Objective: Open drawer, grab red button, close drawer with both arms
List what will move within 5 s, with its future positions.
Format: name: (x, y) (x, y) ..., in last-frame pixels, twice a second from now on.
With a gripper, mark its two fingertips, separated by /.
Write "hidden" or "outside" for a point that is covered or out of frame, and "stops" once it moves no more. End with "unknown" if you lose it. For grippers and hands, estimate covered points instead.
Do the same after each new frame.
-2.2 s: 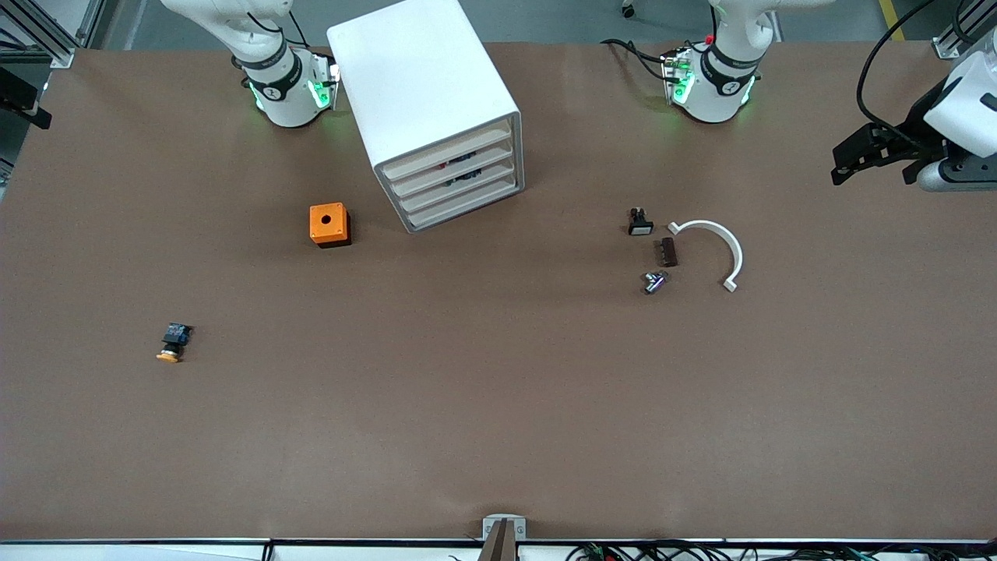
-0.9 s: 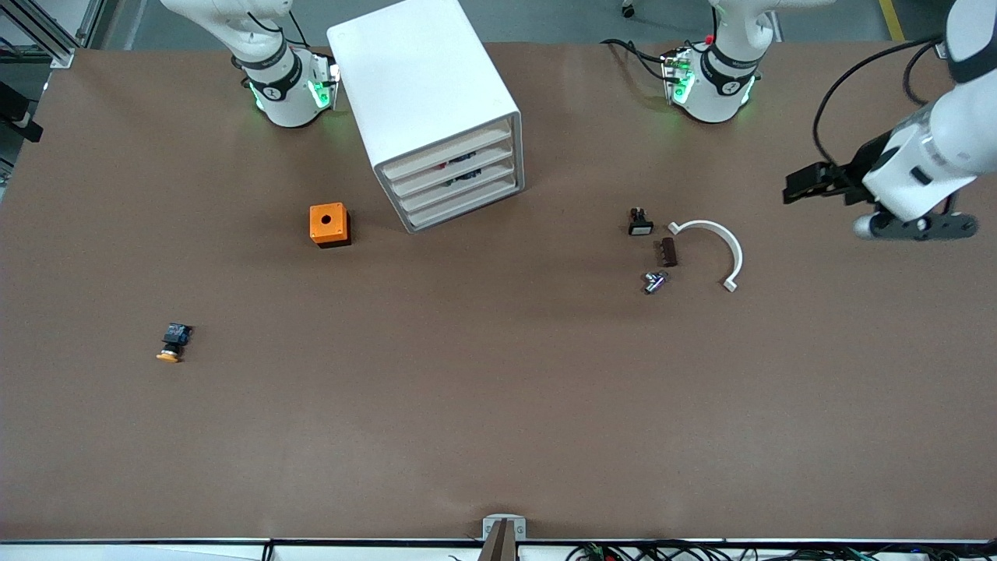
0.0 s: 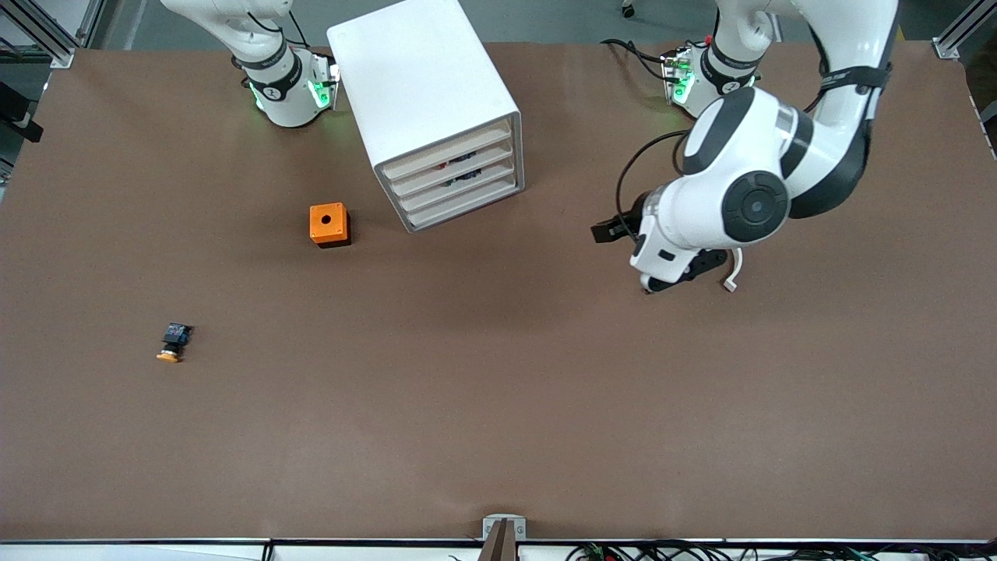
robot's left gripper: (601, 228)/(647, 210) (549, 221)/(585, 189) (526, 215)/(549, 176) (522, 190)/(538, 153) (521, 188)/(528, 154) (509, 183)/(513, 153) (502, 167)/(503, 151) (495, 158)/(497, 142) (491, 149)/(492, 137) (492, 147)/(493, 140) (495, 152)/(495, 146)

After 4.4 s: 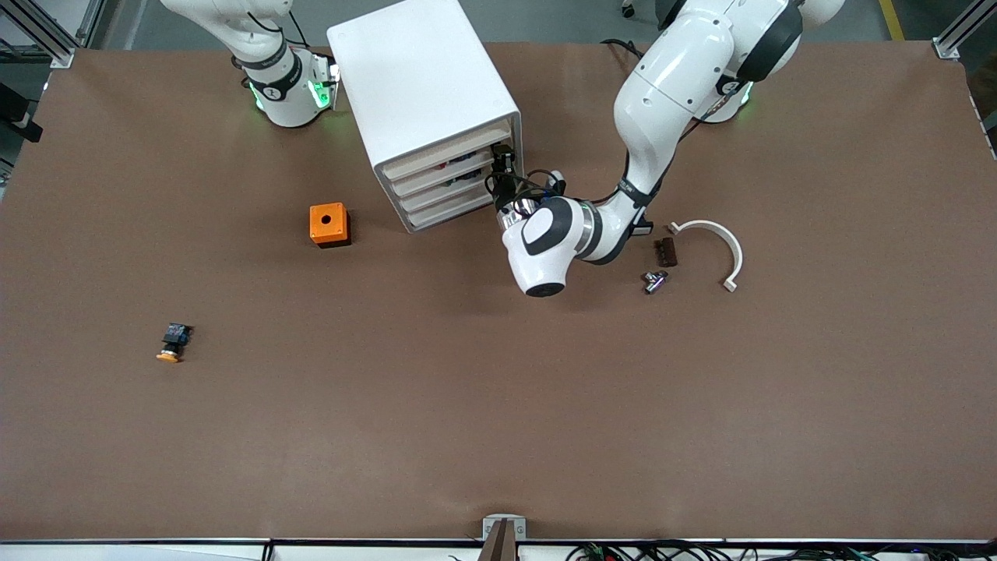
white cabinet drawer: (436, 140) (439, 144) (442, 149) (453, 167) (460, 184) stops
red push button: (458, 161) (460, 162) (463, 166) (474, 187) (480, 205) stops
robot's left gripper: (492, 147)/(493, 140) (494, 151)/(495, 144) (500, 159)/(500, 155) (514, 183)/(514, 178) (524, 200)/(524, 194) (525, 207)/(526, 198) (516, 227)/(524, 193) (515, 248)/(537, 209) (538, 298)/(566, 262) (555, 338)/(585, 306) (564, 352)/(599, 325)
robot's right gripper: outside/(38, 136) outside/(38, 136) outside/(37, 136) (1, 174)/(67, 176) (18, 236)/(73, 243) (55, 274)/(100, 284) (90, 302)/(134, 310) (142, 329)/(181, 335) (154, 339)/(191, 343) (161, 338)/(197, 342) (162, 334)/(195, 338)

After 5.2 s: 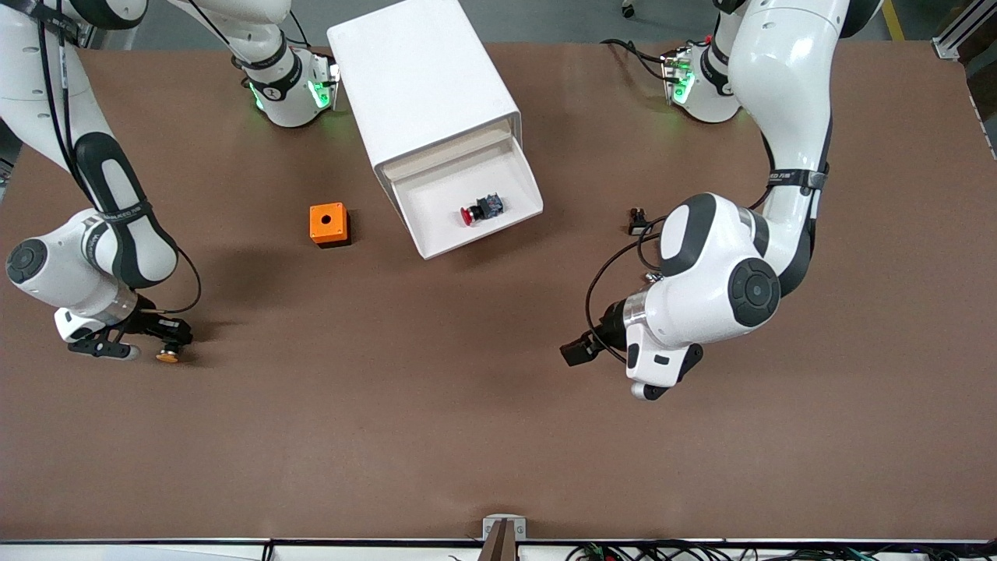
yellow-orange push button: (174, 343) (179, 332) (184, 324) (187, 321) (176, 328) (157, 341) (152, 349) stops
robot's right gripper: (167, 336)/(189, 339) (177, 329)/(193, 332) (184, 309)/(199, 315) (190, 308)/(205, 316) (173, 319)/(189, 326) (151, 333)/(167, 338) (152, 342)/(168, 346) (141, 344)/(171, 350) (162, 329)/(198, 345) (269, 292)/(301, 321) (386, 242)/(414, 276)

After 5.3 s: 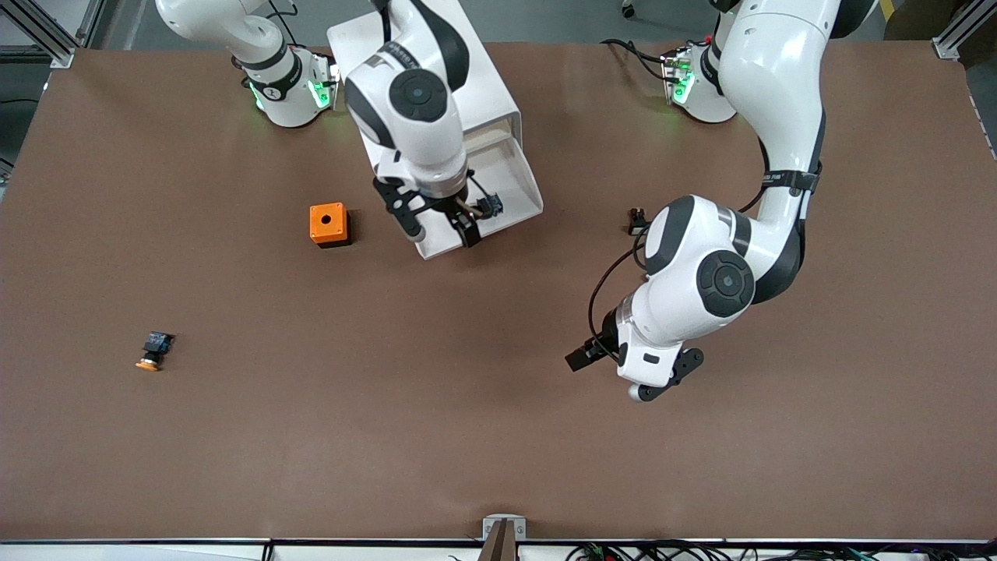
red push button: (481, 209) (481, 209) (482, 210) (485, 213) (466, 214) (388, 241) (296, 295) (260, 317) (225, 340) (200, 355) (199, 354)
robot's left gripper: (573, 360)/(611, 336) (573, 360)/(611, 336) (574, 360)/(612, 335) (573, 359)/(611, 334) (573, 357)/(612, 333) (568, 336)/(611, 316) (523, 301)/(567, 284) (509, 290)/(552, 274) (489, 272)/(532, 259) (480, 262)/(523, 251) (469, 251)/(512, 241)
robot's right gripper: (441, 206)/(467, 240) (466, 188)/(490, 223) (473, 192)/(496, 226) (483, 200)/(495, 219) (477, 196)/(487, 212) (389, 217)/(404, 233) (259, 299)/(277, 308) (179, 336)/(198, 340) (186, 348)/(204, 350) stops

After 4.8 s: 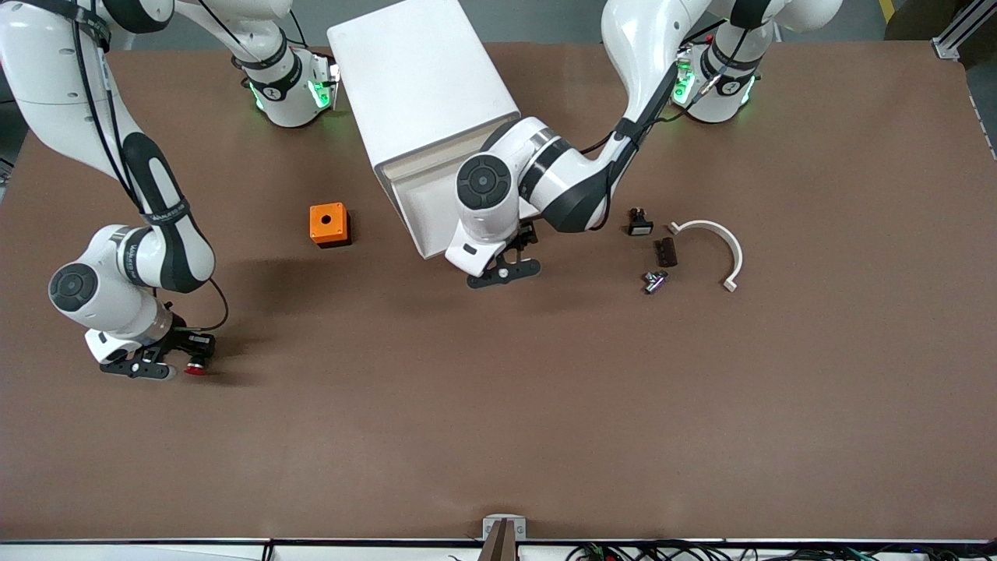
white cabinet drawer: (461, 189) (456, 181) (446, 163) (441, 152) (437, 142) stops
robot's left gripper: (474, 256)/(517, 246) (461, 242)/(504, 233) (444, 223)/(486, 214) (436, 211)/(477, 200) (432, 198)/(472, 189) (431, 196)/(471, 186) (436, 212)/(477, 200) (480, 264)/(521, 245) (542, 311)/(581, 287) (633, 309)/(675, 284) (720, 247)/(772, 236)
robot's right gripper: (191, 350)/(208, 352) (190, 349)/(207, 351) (178, 342)/(213, 347) (129, 332)/(174, 338) (70, 288)/(122, 297) (32, 262)/(88, 273) (22, 238)/(77, 250) outside/(58, 213) (5, 168)/(65, 181) (16, 149)/(74, 161) (16, 151)/(75, 161)

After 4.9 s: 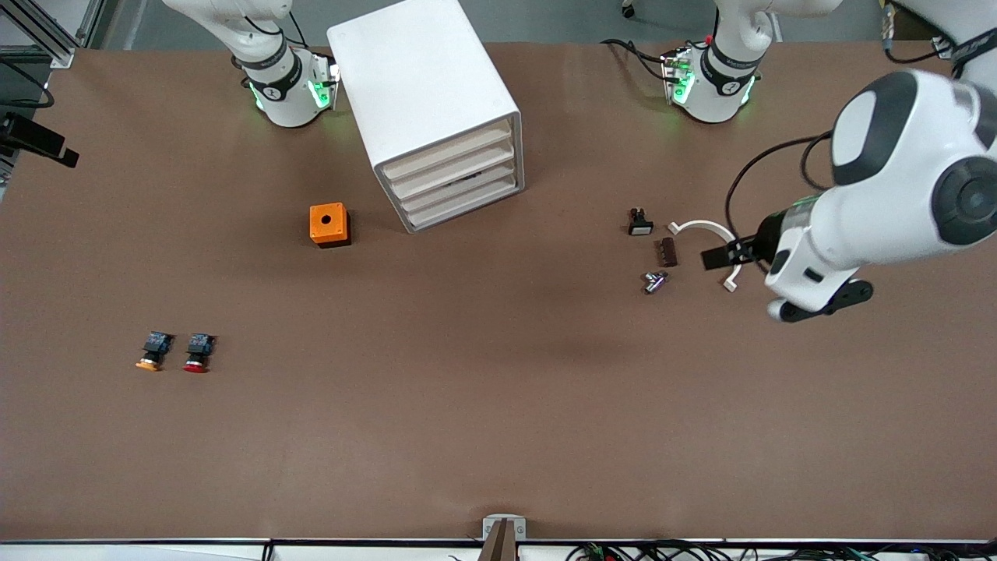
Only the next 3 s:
robot's left gripper: (705, 260)/(756, 246) (796, 193)/(847, 191) (806, 194)/(862, 193) (834, 227)/(896, 225) (848, 209)/(912, 208) stops
robot's right gripper: (16, 150)/(75, 160) (7, 151)/(67, 160) (5, 149)/(65, 158) (19, 160)/(82, 165) outside/(64, 160) stops

